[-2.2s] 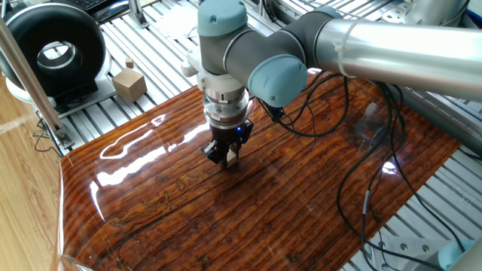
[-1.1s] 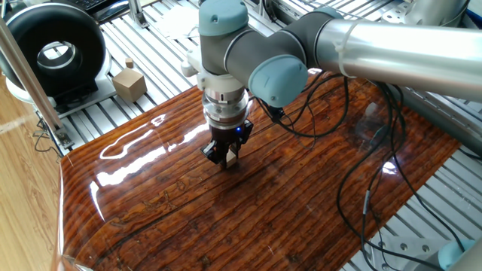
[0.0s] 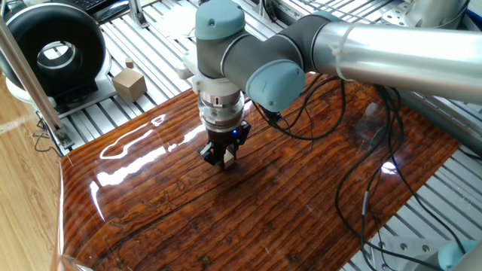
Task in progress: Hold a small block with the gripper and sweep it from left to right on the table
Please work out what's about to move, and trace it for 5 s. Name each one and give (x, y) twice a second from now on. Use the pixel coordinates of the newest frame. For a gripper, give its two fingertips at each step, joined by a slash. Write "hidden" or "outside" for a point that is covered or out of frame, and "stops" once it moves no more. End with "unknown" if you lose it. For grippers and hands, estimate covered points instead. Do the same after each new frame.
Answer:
small wooden block: (227, 159) (223, 161) (221, 162) (213, 166) (211, 167) (207, 169) (201, 171) (199, 172) (197, 173) stops
gripper: (221, 164)/(221, 164) (217, 166)/(218, 166) (213, 168)/(213, 168) (213, 168)/(213, 168) (208, 171)/(208, 171) (204, 173)/(204, 173) (202, 174)/(202, 174) (198, 174)/(198, 174) (198, 174)/(198, 174) stops

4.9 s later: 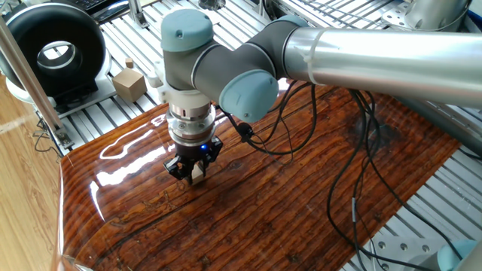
small wooden block: (196, 175) (193, 176) (190, 177) (187, 178) (187, 178) (189, 169) (195, 165) (200, 162) (206, 160) stops
gripper: (195, 176)/(195, 176) (193, 177)/(193, 177) (190, 178)/(190, 178) (187, 180)/(187, 180) (186, 180)/(187, 179) (189, 170)/(189, 170) (200, 167)/(200, 166) (205, 163)/(206, 163) (206, 160)/(207, 160) stops

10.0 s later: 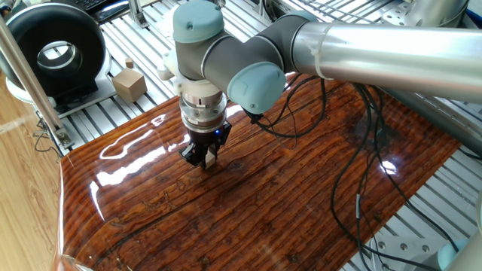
small wooden block: (209, 160) (207, 160) (206, 161) (205, 161) (204, 162) (203, 163) (199, 166) (195, 171) (195, 172) (196, 171) (193, 168)
gripper: (208, 160)/(208, 160) (206, 161)/(206, 161) (205, 163)/(205, 162) (203, 164)/(203, 163) (202, 165)/(202, 165) (199, 168)/(200, 167) (196, 171)/(196, 171) (196, 172)/(196, 172) (195, 174)/(195, 173) (196, 174)/(196, 173) (195, 166)/(195, 166)

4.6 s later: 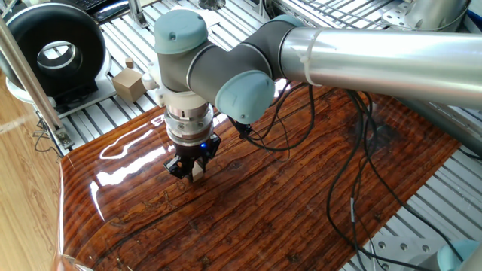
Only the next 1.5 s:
small wooden block: (196, 171) (192, 168) (189, 164) (188, 164)
gripper: (196, 173)/(197, 173) (194, 165)/(194, 165) (180, 166)/(202, 152) (181, 166)/(197, 155)

